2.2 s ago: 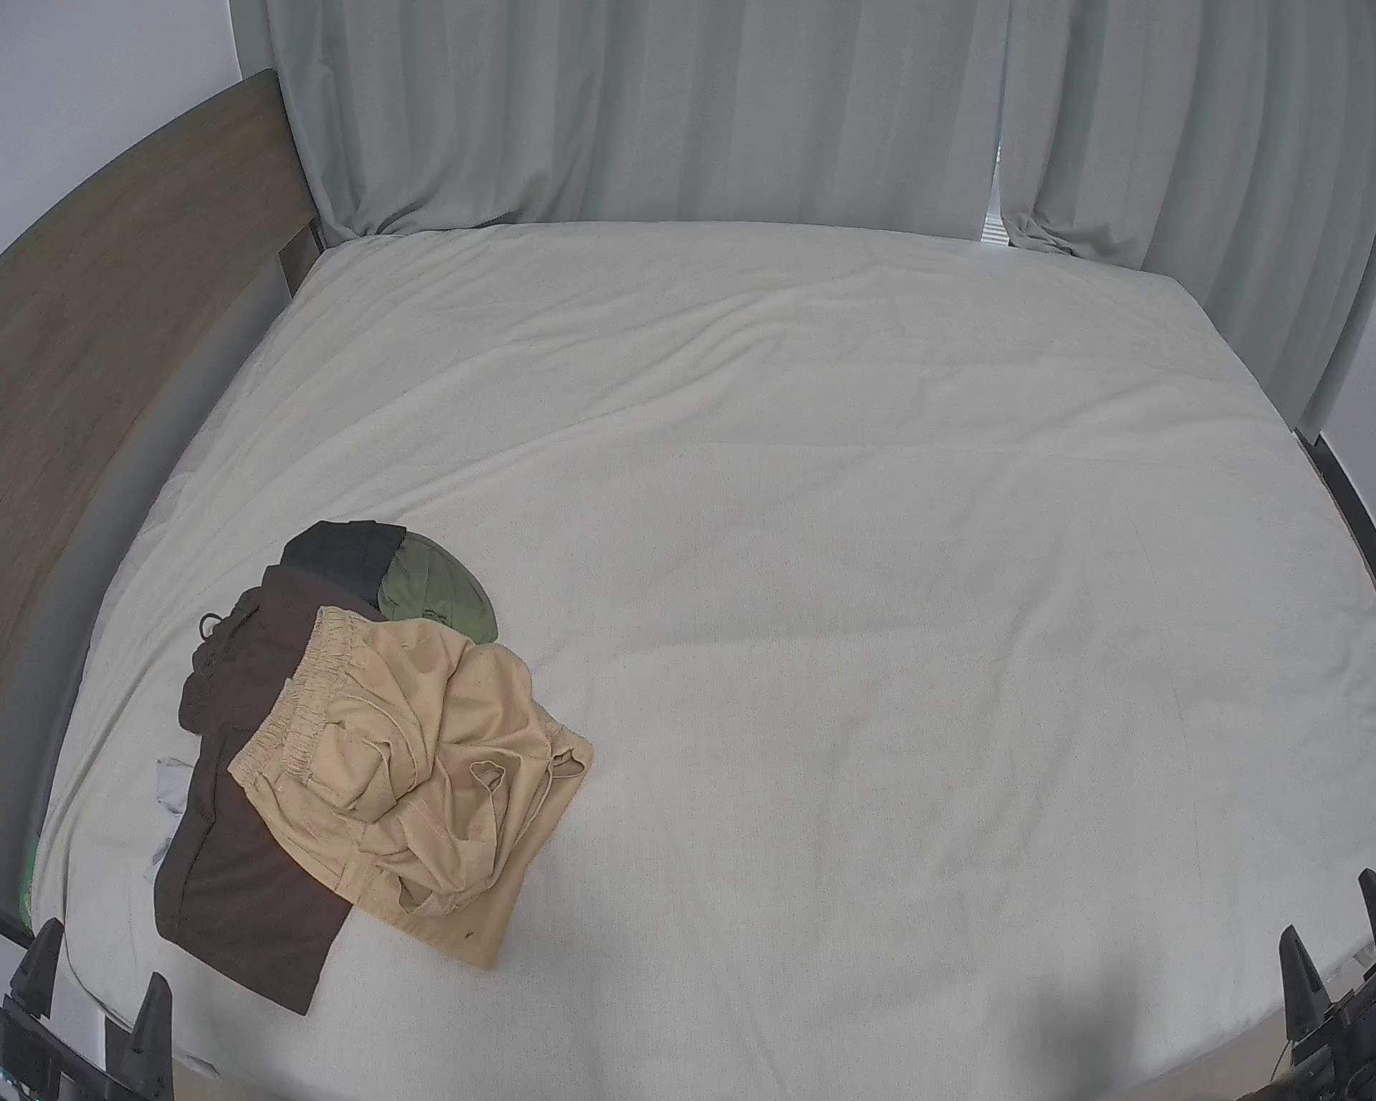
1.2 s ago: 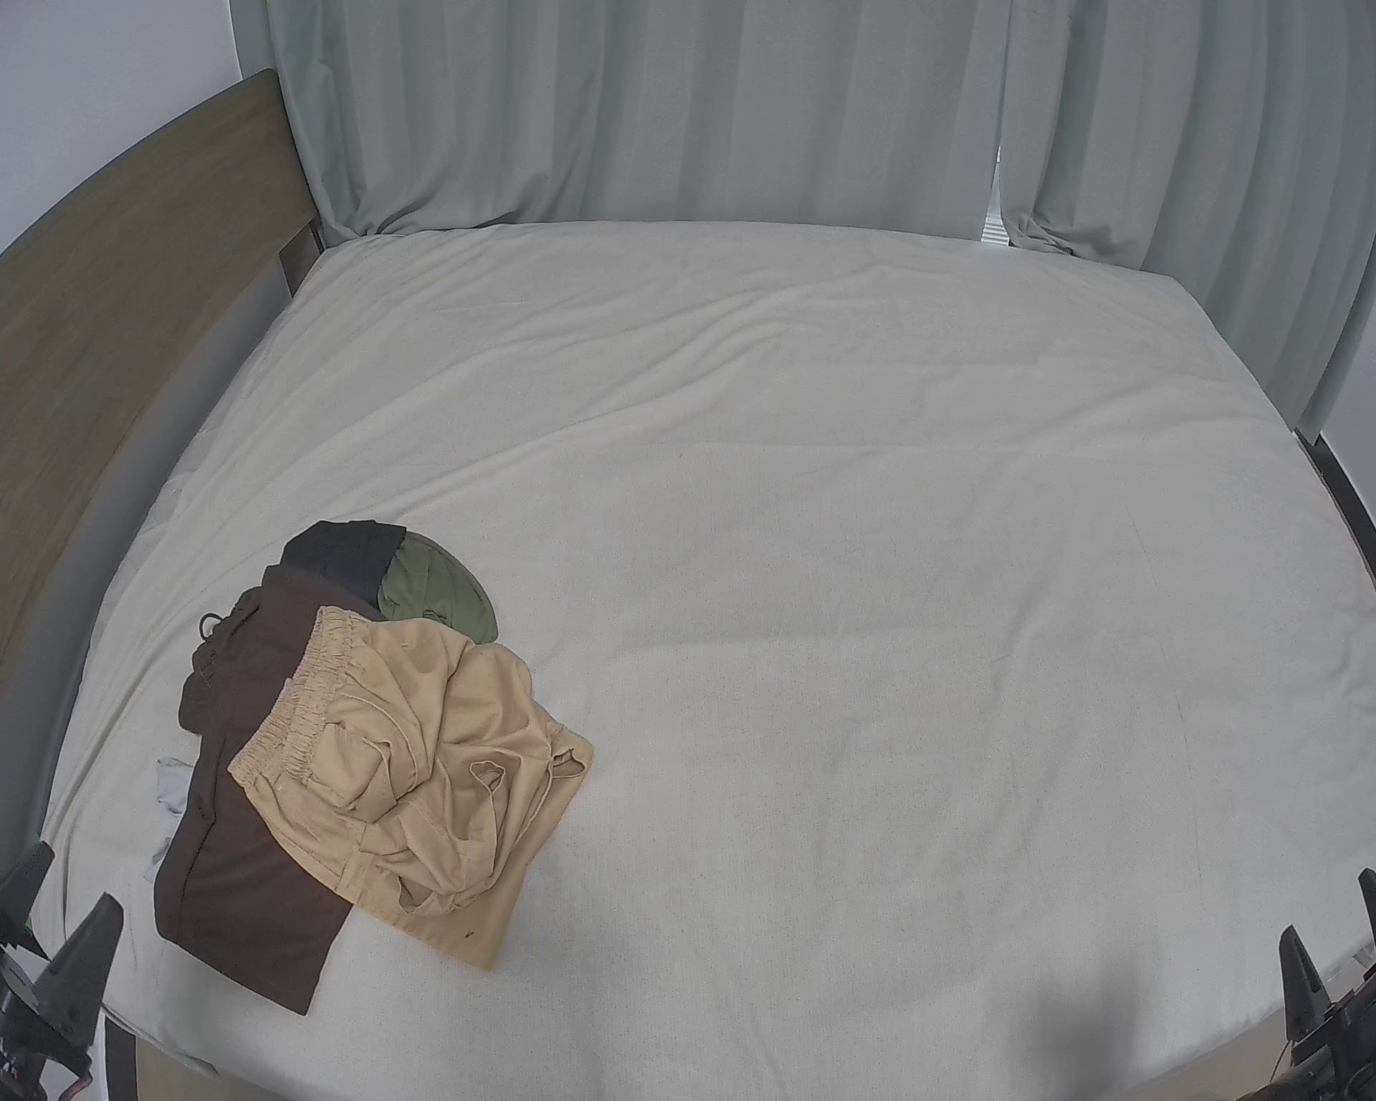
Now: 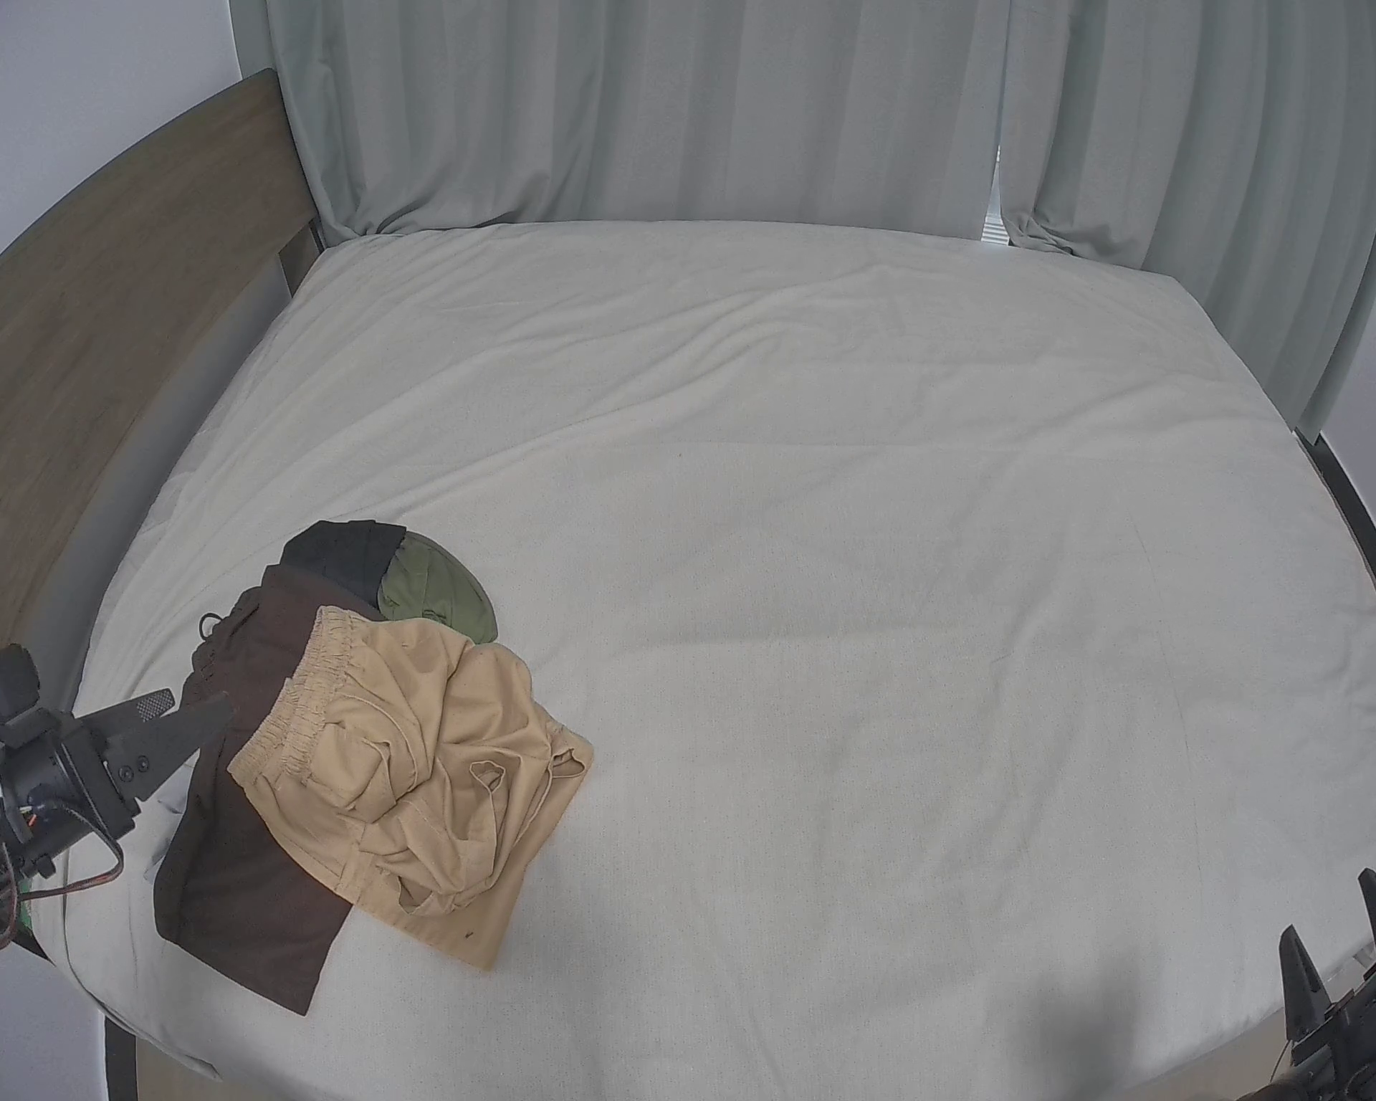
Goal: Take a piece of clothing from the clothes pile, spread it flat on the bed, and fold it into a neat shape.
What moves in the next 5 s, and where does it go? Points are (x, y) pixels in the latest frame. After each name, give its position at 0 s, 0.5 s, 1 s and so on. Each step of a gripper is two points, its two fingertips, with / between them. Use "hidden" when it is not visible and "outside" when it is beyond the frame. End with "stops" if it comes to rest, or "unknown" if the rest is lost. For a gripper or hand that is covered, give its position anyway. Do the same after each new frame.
robot's left gripper: (166, 691)/(219, 699) (205, 679)/(253, 675) (233, 661)/(279, 655) (260, 680)/(304, 673) (286, 697)/(330, 690) (310, 715)/(352, 715) (318, 723)/(349, 730) (331, 707)/(364, 724) (359, 725)/(393, 746) (377, 736)/(394, 746) (378, 749)/(380, 750)

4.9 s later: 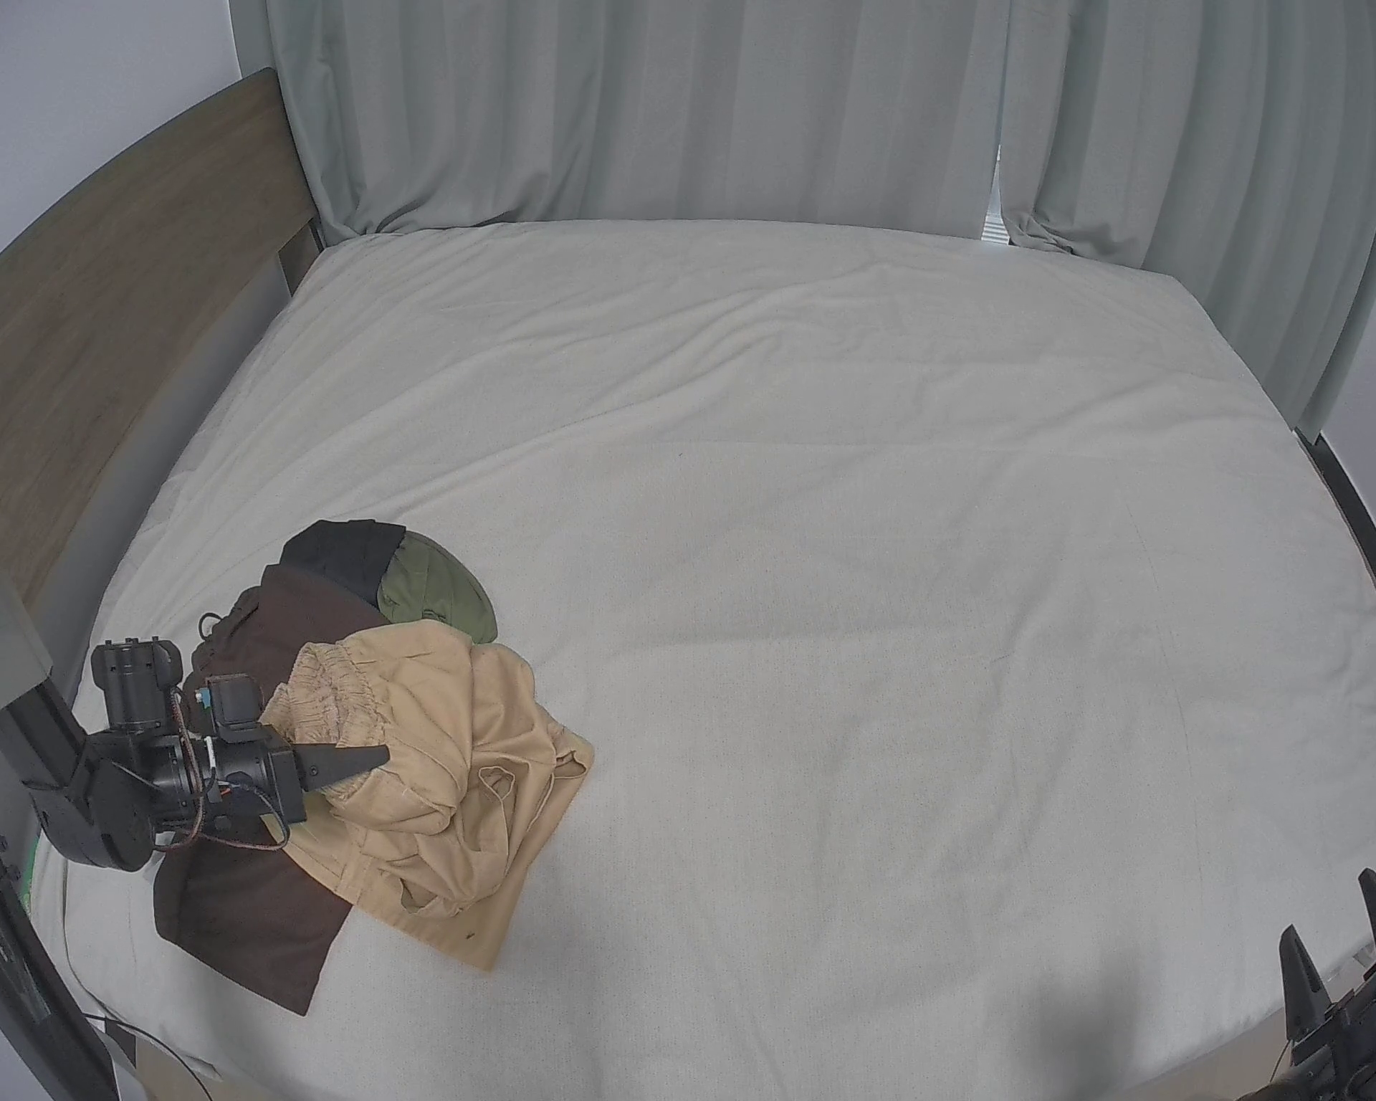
tan drawstring shorts: (417, 778) (418, 779) (420, 779) (421, 781) (426, 777) (432, 772) (442, 760) (473, 751) (532, 748) (601, 751) (723, 760)
robot's left gripper: (382, 750)/(384, 751) (357, 726)/(359, 727) (341, 733)/(343, 733) (337, 721)/(338, 720) (351, 693)/(353, 690) (361, 624)/(362, 619) (376, 559)/(376, 552) (417, 510)/(417, 502) (487, 473)/(488, 464) (635, 474)/(637, 465) (857, 490)/(862, 481)

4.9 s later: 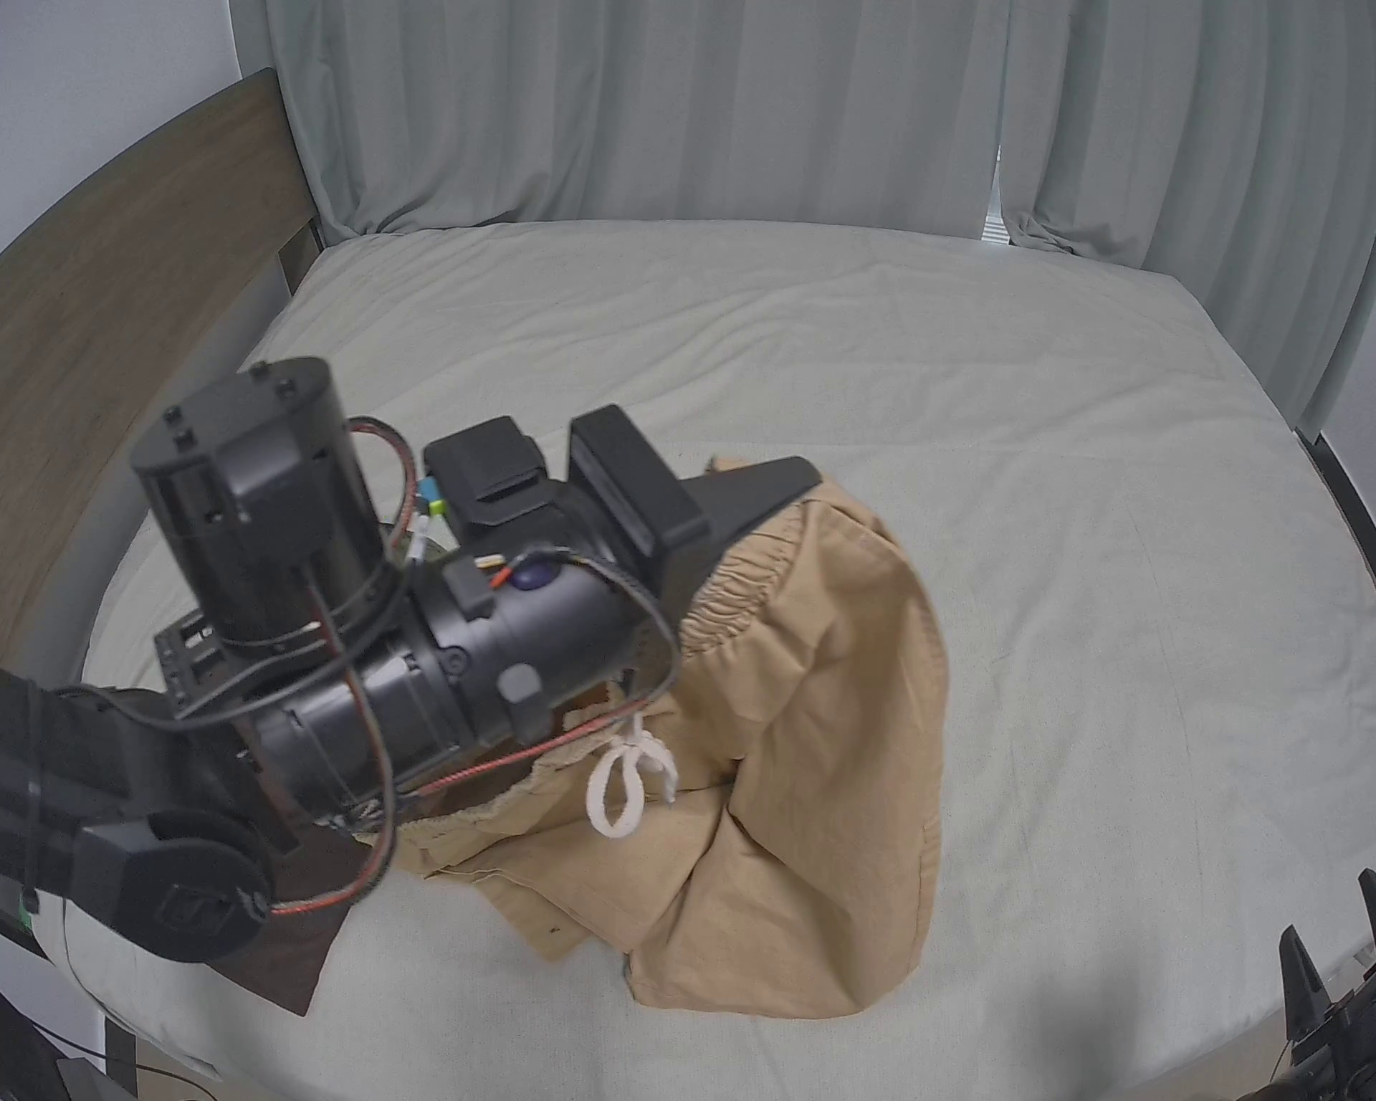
tan drawstring shorts: (694, 757) (839, 774) (983, 654) (864, 692) (782, 748) (743, 756) (725, 763) (714, 768) stops
robot's left gripper: (805, 477)/(809, 468) (1001, 487)/(1007, 478) (1059, 248)/(1061, 234) (900, 416)/(904, 405) (711, 575)/(714, 570) (619, 619)/(622, 616) (538, 608)/(541, 605) (496, 615)/(498, 613) (483, 616)/(485, 614) stops
robot's right gripper: (1294, 922)/(1366, 869) (1294, 922)/(1366, 869) (1294, 922)/(1366, 869) (1294, 922)/(1366, 869) (1294, 922)/(1366, 869) (1294, 922)/(1366, 868) (1294, 922)/(1366, 869) (1294, 922)/(1366, 868) (1294, 922)/(1367, 868) (1294, 922)/(1366, 869) (1333, 886)/outside

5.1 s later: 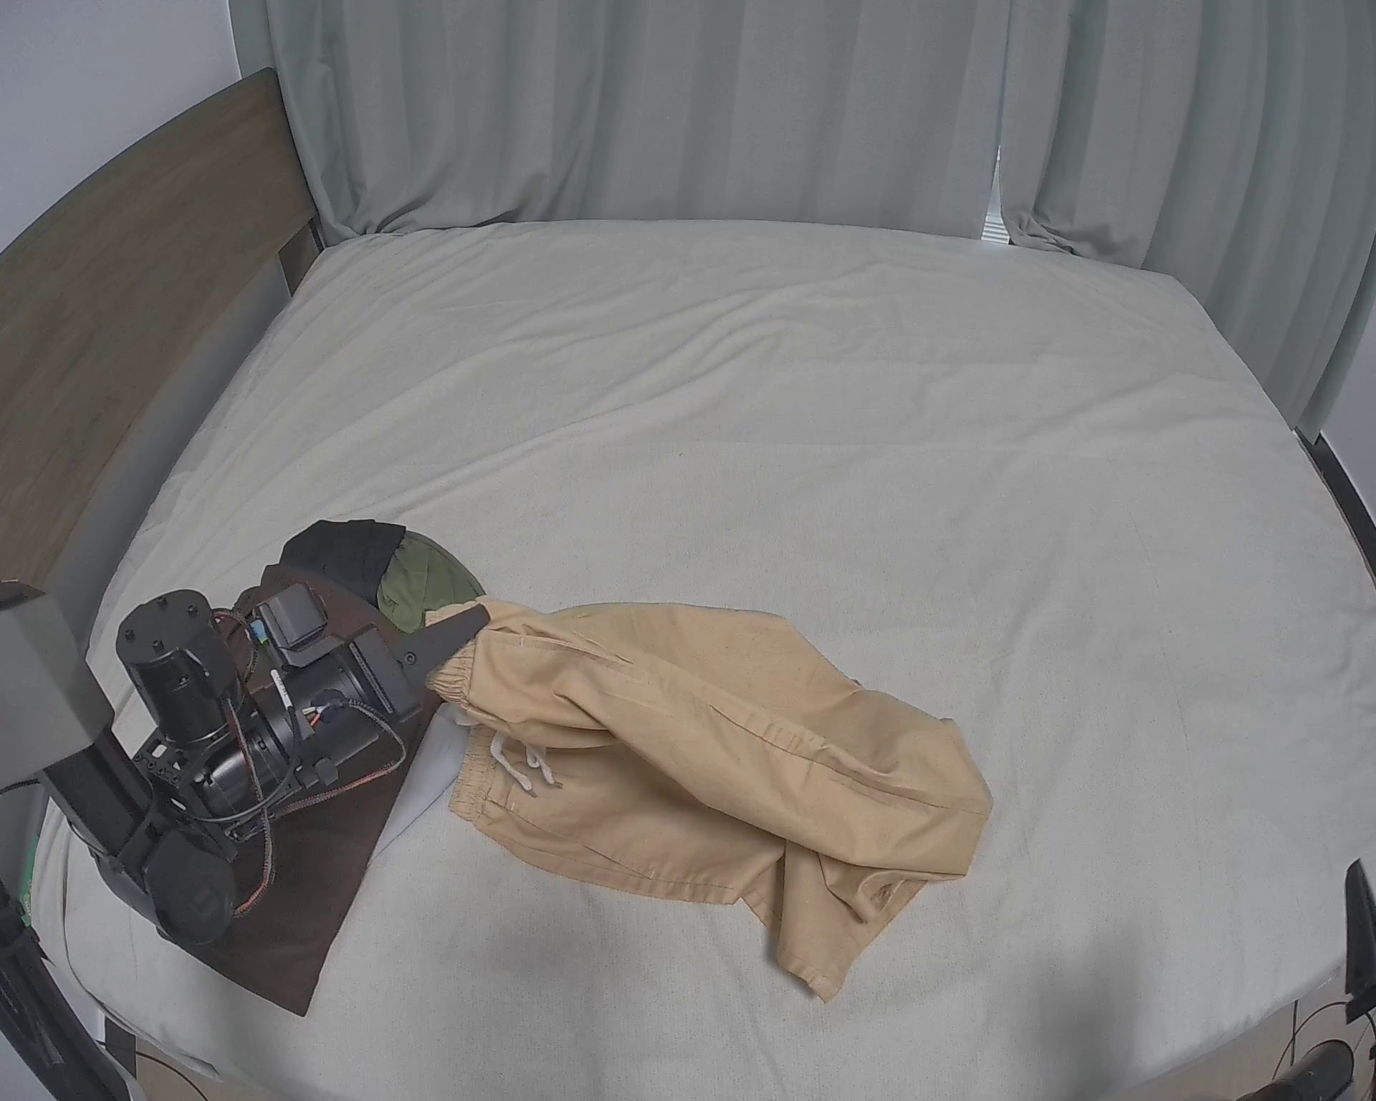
robot's left gripper: (478, 614)/(481, 612) (479, 611)/(482, 609) (478, 609)/(481, 607) (477, 604)/(480, 602) (464, 590)/(467, 589) (445, 577)/(448, 575) (436, 569)/(439, 567) (435, 565)/(438, 563) stops
robot's right gripper: (1356, 861)/outside (1331, 784)/(1365, 764) (1229, 768)/(1267, 756) (1157, 714)/(1202, 714) (1075, 705)/(1126, 707) (1016, 756)/(1072, 759) (982, 775)/(1030, 793) (955, 765)/(988, 795) (929, 801)/(964, 827) (951, 793)/(975, 813) (951, 795)/(970, 811)

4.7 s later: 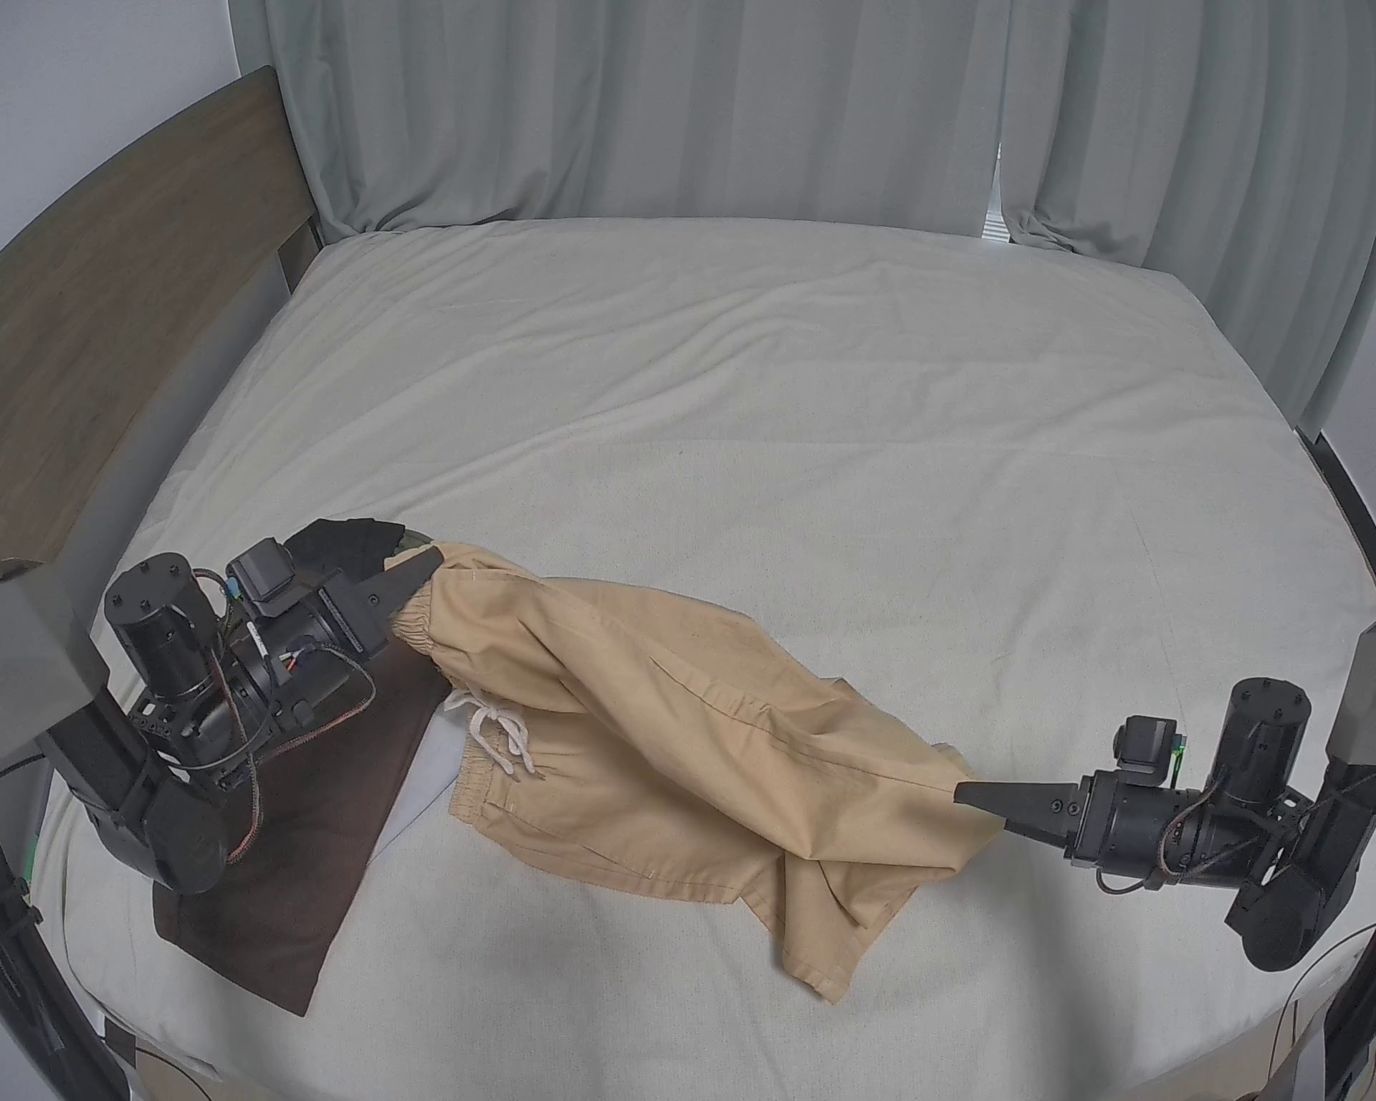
tan drawstring shorts: (697, 753) (692, 753) (692, 753) (692, 753) (692, 752) (695, 752) (703, 756) (705, 750) (707, 738) (713, 725) (715, 714)
robot's left gripper: (430, 555)/(433, 553) (432, 555)/(434, 552) (432, 555)/(435, 553) (433, 555)/(436, 554) (433, 555)/(436, 552) (438, 550)/(440, 548) (434, 576)/(436, 575) (400, 598)/(403, 598) (390, 586)/(392, 586) (389, 584)/(392, 585) (386, 574)/(389, 574)
robot's right gripper: (961, 786)/(981, 804) (927, 801)/(949, 816) (902, 800)/(927, 813) (899, 779)/(928, 794) (909, 792)/(914, 795) (939, 755)/(940, 755) (969, 703)/(970, 704) (1007, 635)/(1008, 636) (1031, 600)/(1032, 601) (1050, 574)/(1051, 575) (1063, 554)/(1064, 555)

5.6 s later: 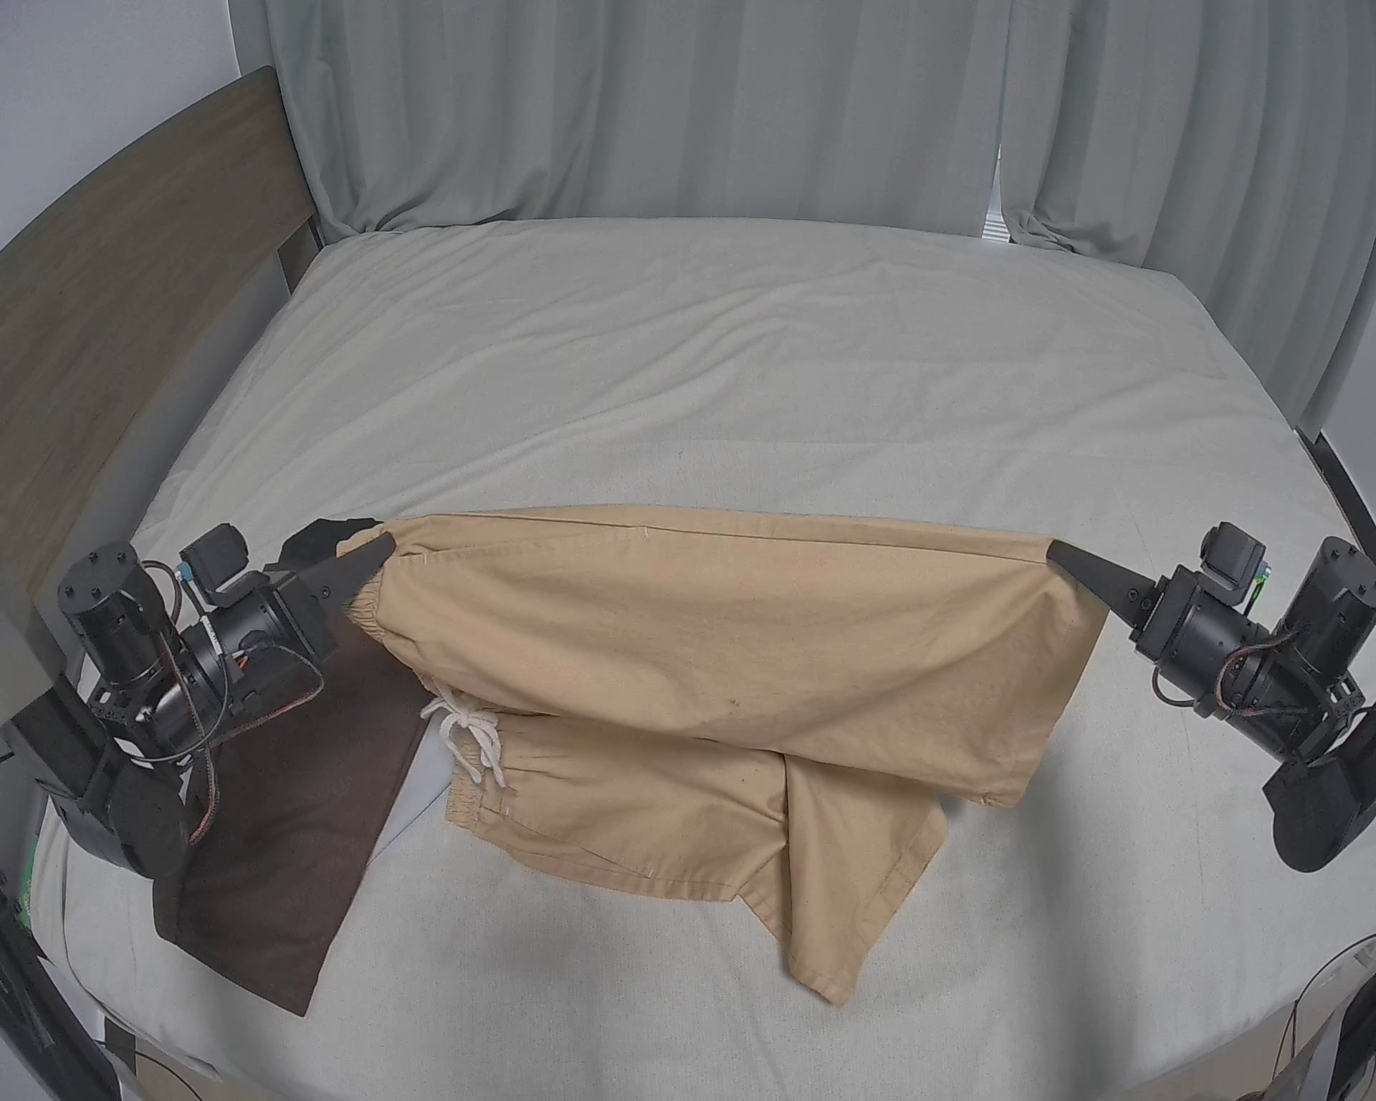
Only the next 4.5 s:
robot's left gripper: (380, 540)/(383, 539) (415, 511)/(418, 510) (434, 495)/(438, 493) (450, 484)/(454, 483) (464, 485)/(468, 483) (470, 494)/(474, 493) (466, 520)/(522, 486) (441, 576)/(499, 538) (374, 595)/(430, 560) (356, 650)/(419, 642)
robot's right gripper: (1060, 543)/(1061, 544) (1035, 505)/(1036, 506) (1021, 501)/(1022, 502) (996, 504)/(998, 505) (982, 483)/(983, 484) (978, 476)/(980, 478) (977, 467)/(1004, 494) (992, 528)/(1022, 559) (990, 591)/(1020, 621) (976, 636)/(1011, 657)

